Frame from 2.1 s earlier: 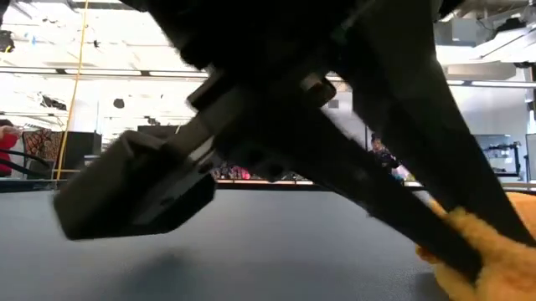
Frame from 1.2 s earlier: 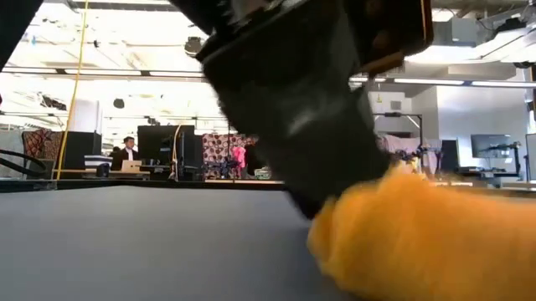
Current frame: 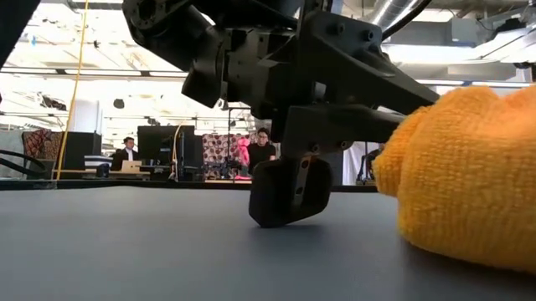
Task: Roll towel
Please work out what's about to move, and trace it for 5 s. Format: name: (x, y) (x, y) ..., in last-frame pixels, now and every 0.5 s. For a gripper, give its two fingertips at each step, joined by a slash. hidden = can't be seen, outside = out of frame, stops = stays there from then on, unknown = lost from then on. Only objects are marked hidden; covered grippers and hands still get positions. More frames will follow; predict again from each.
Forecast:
orange towel: (466, 179) (464, 201) (473, 195) (482, 189) (484, 188) (477, 200) (471, 211) (465, 205) (458, 198) (440, 192) (414, 178)
left gripper: (469, 119)/(456, 140) (469, 150)/(452, 171) (485, 93)/(415, 120) (501, 35)/(378, 70) (521, 6)/(389, 71) (534, 58)/(440, 153) (518, 130)/(434, 206) (473, 150)/(418, 202) (428, 171)/(403, 197) (392, 168)/(378, 186) (353, 147)/(342, 165)

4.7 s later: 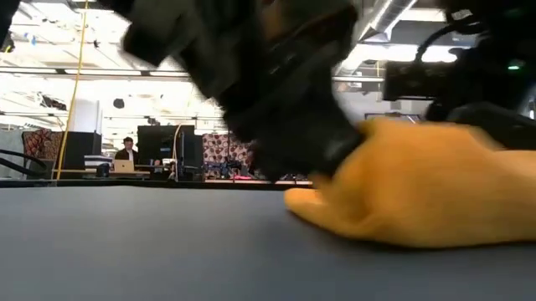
orange towel: (423, 187) (409, 172) (407, 169) (398, 181) (389, 192) (370, 194) (370, 206) (372, 194) (392, 206) (372, 193) (389, 179)
left gripper: (368, 159)/(355, 176) (343, 139)/(333, 157) (342, 132)/(332, 154) (291, 176)/(282, 190) (241, 219)/(233, 226) (325, 0)/(310, 57) (358, 171)/(322, 191) (345, 159)/(328, 171) (385, 171)/(358, 184) (355, 153)/(340, 170) (348, 157)/(334, 172)
right gripper: (456, 171)/(494, 180) (392, 109)/(410, 107) (479, 104)/(534, 105) (467, 150)/(510, 155) (456, 197)/(484, 206) (424, 189)/(441, 197) (410, 182)/(424, 187) (454, 94)/(502, 79) (496, 122)/(534, 125) (449, 175)/(484, 208) (451, 119)/(475, 137)

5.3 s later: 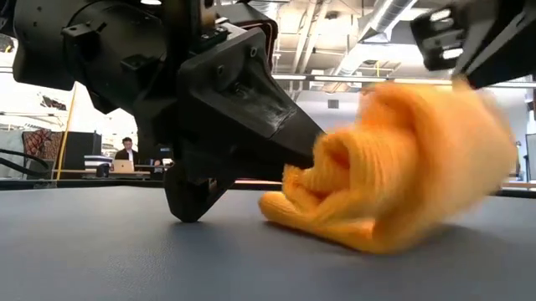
orange towel: (400, 171) (414, 207) (408, 209) (407, 209) (409, 211) (412, 214) (422, 191) (427, 167) (401, 163) (375, 159) (382, 191)
left gripper: (345, 161)/(332, 174) (348, 165)/(334, 185) (312, 143)/(298, 172) (283, 117)/(263, 169) (303, 142)/(273, 191) (335, 179)/(293, 219) (360, 139)/(342, 154) (355, 97)/(342, 105) (363, 105)/(350, 112) (370, 112)/(358, 119) (356, 172)/(345, 179)
right gripper: (454, 80)/(471, 87) (444, 121)/(521, 114) (448, 132)/(534, 127) (482, 134)/(534, 133) (487, 133)/(534, 134) (483, 132)/(534, 134) (523, 110)/(533, 115) (448, 134)/(494, 142) (415, 153)/(446, 159) (381, 171)/(398, 176) (378, 155)/(399, 157)

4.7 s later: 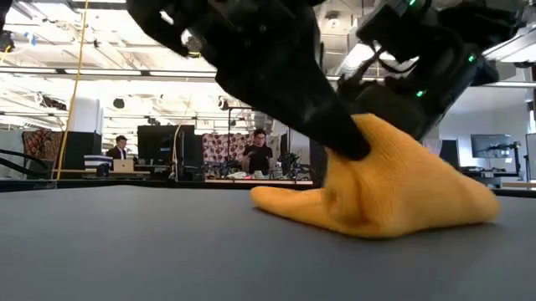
orange towel: (382, 186) (382, 195) (385, 199) (391, 194) (396, 191) (410, 185) (459, 223) (467, 234) (464, 238) (461, 242) (461, 242)
left gripper: (367, 152)/(355, 159) (349, 186)/(338, 192) (344, 199)/(334, 205) (360, 181)/(350, 187) (367, 173)/(357, 179) (395, 165)/(386, 174) (512, 146)/(511, 168) (534, 142)/(534, 171) (534, 142)/(534, 175) (534, 142)/(534, 179) (534, 142)/(534, 180)
right gripper: (368, 163)/(392, 167) (384, 149)/(403, 151) (404, 148)/(438, 145) (431, 166)/(508, 158) (451, 179)/(520, 165) (441, 140)/(457, 139) outside outside outside outside outside

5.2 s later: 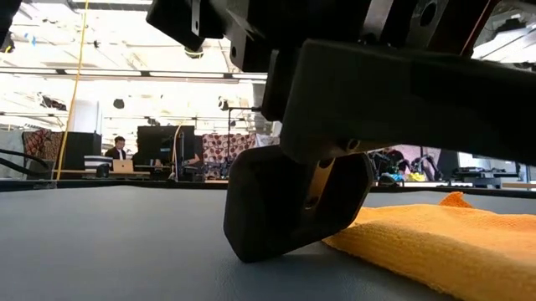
orange towel: (461, 242) (452, 247) (474, 219) (477, 214) (464, 222) (467, 223) (474, 224) (482, 237) (488, 258) (492, 282) (496, 250)
left gripper: (534, 142)/(534, 180) (534, 213)/(534, 255) outside outside (425, 137)/(406, 177) (437, 187)/(389, 239) (499, 212)/(444, 263) (530, 224)/(521, 253) (534, 253)/(534, 269) (534, 287)/(534, 292) (534, 217)/(534, 226)

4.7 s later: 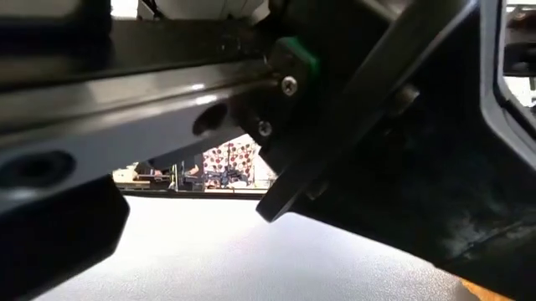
orange towel: (494, 291) (497, 222) (492, 168) (462, 176) (461, 191) (462, 148) (463, 110) (477, 157) (475, 162) (472, 167) (471, 171)
left gripper: (534, 299)/(534, 299) (534, 162)/(534, 176) (534, 62)/(534, 88) (534, 106)/(534, 135) (534, 84)/(534, 114) (515, 44)/(507, 76) (470, 45)/(447, 74) (459, 67)/(443, 99) (451, 82)/(439, 108) (443, 97)/(435, 118) (437, 109)/(432, 125)
right gripper: outside outside (457, 140)/(483, 158) (421, 177)/(443, 171) (435, 167)/(456, 171) outside outside (496, 94)/(528, 98) (506, 105)/(531, 110) (516, 117)/(534, 121) (524, 125)/(534, 130)

